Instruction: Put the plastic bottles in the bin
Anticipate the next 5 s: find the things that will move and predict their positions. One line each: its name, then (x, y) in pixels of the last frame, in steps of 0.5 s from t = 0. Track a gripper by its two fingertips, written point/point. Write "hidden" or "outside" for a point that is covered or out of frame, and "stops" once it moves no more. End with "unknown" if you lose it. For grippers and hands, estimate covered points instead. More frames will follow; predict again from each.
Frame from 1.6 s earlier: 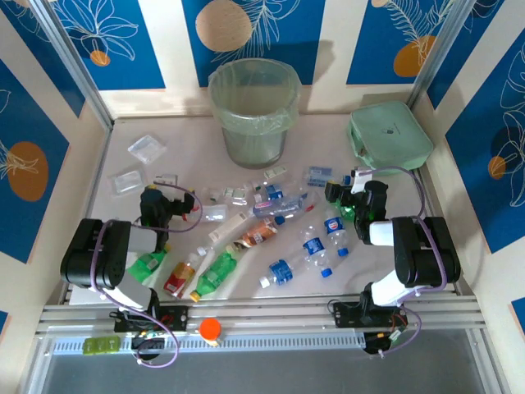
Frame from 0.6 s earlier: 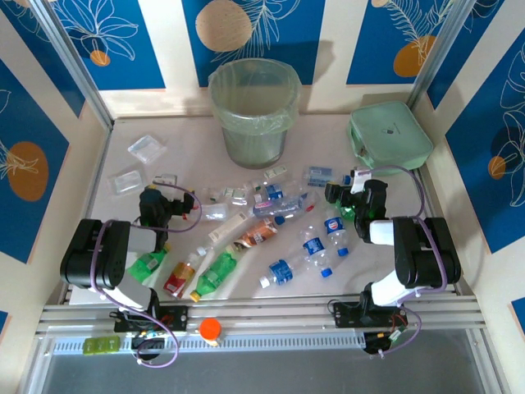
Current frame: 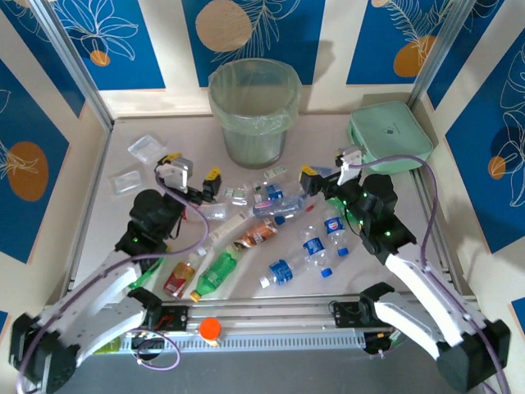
clear bluish plastic bottle: (281, 206) (281, 206) (281, 206) (281, 206) (281, 206) (281, 205) (281, 204) (280, 202) (282, 198) (291, 181) (272, 76)
robot's left gripper: (181, 156)/(214, 167) (199, 193)/(227, 198) (203, 209)/(232, 212) (211, 216)/(238, 222) (211, 213)/(238, 220) (210, 213)/(237, 221) (228, 191)/(253, 212) (264, 184)/(278, 217) (275, 197)/(282, 220) (279, 180)/(286, 197) (263, 87)/(277, 94)
robot's right gripper: (307, 165)/(337, 153) (311, 186)/(339, 186) (301, 186)/(322, 197) (295, 196)/(313, 207) (286, 196)/(301, 204) (290, 198)/(298, 203) (305, 184)/(315, 187) (298, 194)/(308, 195) (299, 198)/(307, 197) (305, 192)/(319, 191) (318, 181)/(335, 181)

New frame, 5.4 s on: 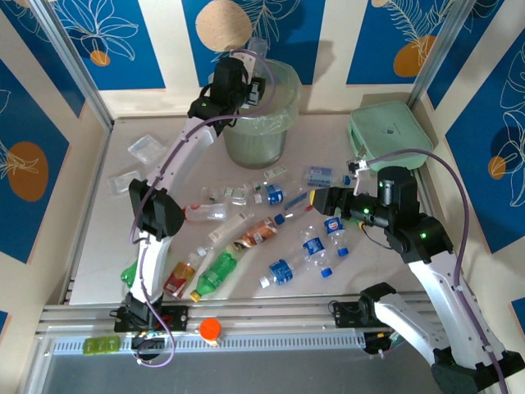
clear bluish plastic bottle: (253, 70) (253, 80) hidden hidden hidden hidden hidden hidden hidden hidden hidden
blue-label bottle with white cap: (286, 269) (286, 269) (286, 269) (286, 269) (286, 269) (286, 269) (286, 269) (286, 269) (282, 263) (275, 229) (265, 98)
robot's left gripper: (246, 78)/(259, 81) (246, 89)/(259, 91) (245, 87)/(263, 90) (237, 65)/(258, 69) (213, 170)/(234, 171) (189, 200)/(213, 204) (180, 209)/(205, 215) (178, 211)/(203, 219) (178, 210)/(204, 218) (186, 210)/(210, 221) (198, 213)/(219, 226)
robot's right gripper: (312, 194)/(329, 193) (311, 201)/(328, 200) (314, 200)/(332, 199) (317, 195)/(335, 193) (295, 226)/(314, 226) (293, 245)/(316, 258) (286, 254)/(306, 275) (283, 257)/(299, 275) (285, 258)/(297, 272) (270, 216)/(286, 224) (258, 92)/(273, 95)

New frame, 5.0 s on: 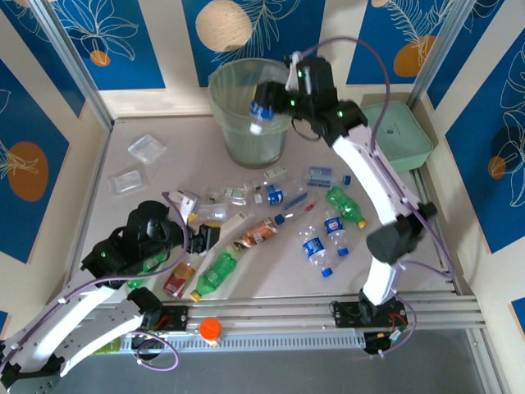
blue-label bottle with white cap: (265, 98) (257, 89) (253, 93) hidden hidden hidden hidden hidden hidden hidden hidden
robot's left gripper: (198, 213)/(219, 226) (202, 214)/(222, 227) (202, 214)/(223, 228) (202, 214)/(223, 228) (204, 217)/(223, 229) (197, 235)/(217, 242) (205, 255)/(224, 263) (206, 261)/(225, 271) (210, 260)/(226, 270) stops
robot's right gripper: (258, 94)/(273, 97) (248, 84)/(262, 83) (241, 92)/(259, 88) (239, 91)/(258, 87) (238, 78)/(261, 70) (271, 188)/(292, 181) (302, 214)/(323, 210) (314, 220)/(335, 218) (315, 227)/(334, 225) stops

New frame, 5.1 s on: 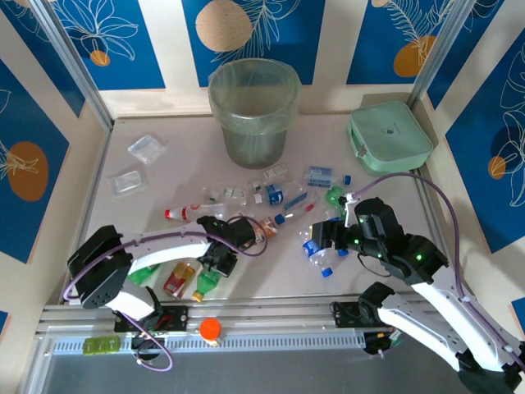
green bottle with yellow cap: (212, 273) (214, 252) (225, 201) (241, 132) (258, 62) hidden hidden hidden hidden hidden hidden
robot's left gripper: (211, 260)/(224, 268) (215, 233)/(229, 239) (219, 215)/(233, 220) (244, 134)/(259, 137) (248, 52)/(264, 52) (252, 79)/(269, 79) (250, 78)/(272, 77) (254, 91)/(276, 93) (226, 189)/(245, 195) (210, 217)/(230, 222) (212, 221)/(232, 223)
robot's right gripper: (315, 227)/(334, 225) (318, 223)/(336, 221) (322, 223)/(338, 220) (332, 218)/(351, 215) (338, 208)/(360, 206) (348, 210)/(371, 210) (351, 209)/(375, 209) (327, 219)/(348, 218) (308, 233)/(330, 231) (302, 243)/(323, 239) (297, 244)/(311, 240)

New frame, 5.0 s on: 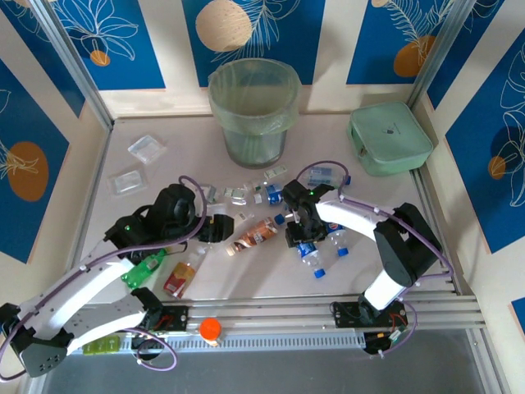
Pepsi bottle with blue cap: (308, 250) (306, 206) (304, 163) (286, 83) (269, 67) hidden hidden hidden hidden hidden hidden
robot's left gripper: (212, 220)/(232, 223) (217, 206)/(236, 211) (202, 193)/(222, 201) (189, 189)/(210, 198) (189, 191)/(210, 200) (188, 191)/(209, 200) (187, 190)/(208, 200) (187, 190)/(208, 199) (190, 193)/(211, 201) (176, 225)/(200, 226) (160, 262)/(192, 257)
robot's right gripper: (297, 244)/(312, 240) (300, 227)/(316, 224) (299, 152)/(312, 151) (288, 57)/(302, 58) (261, 53)/(273, 53) (251, 84)/(263, 84) (246, 86)/(263, 85) (243, 75)/(260, 72) (237, 87)/(257, 78) (259, 184)/(277, 173) (276, 214)/(293, 205)

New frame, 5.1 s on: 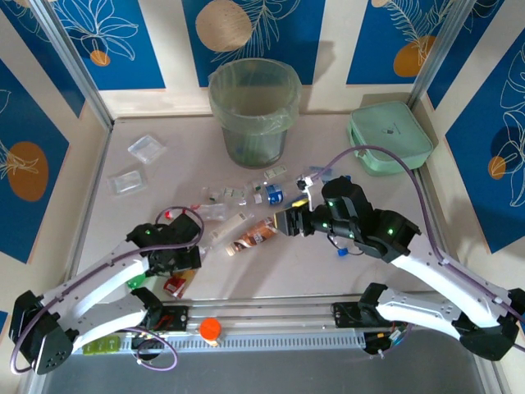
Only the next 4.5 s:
bottle with red and gold label: (183, 274) (188, 273) (189, 270) (195, 240) (232, 190) (243, 128) (252, 66) (256, 80) (257, 102) hidden
robot's left gripper: (159, 267)/(191, 261) (172, 278)/(196, 272) (180, 274)/(196, 270) (183, 244)/(200, 242) (228, 185)/(242, 189) (224, 77)/(241, 78) (241, 54)/(257, 55) (250, 74)/(265, 74) (251, 90)/(269, 90) (249, 85)/(270, 86)
robot's right gripper: (277, 214)/(294, 205) (281, 220)/(298, 211) (282, 218)/(299, 210) (290, 215)/(307, 207) (305, 205)/(323, 200) (319, 198)/(339, 195) (325, 196)/(345, 193) stops

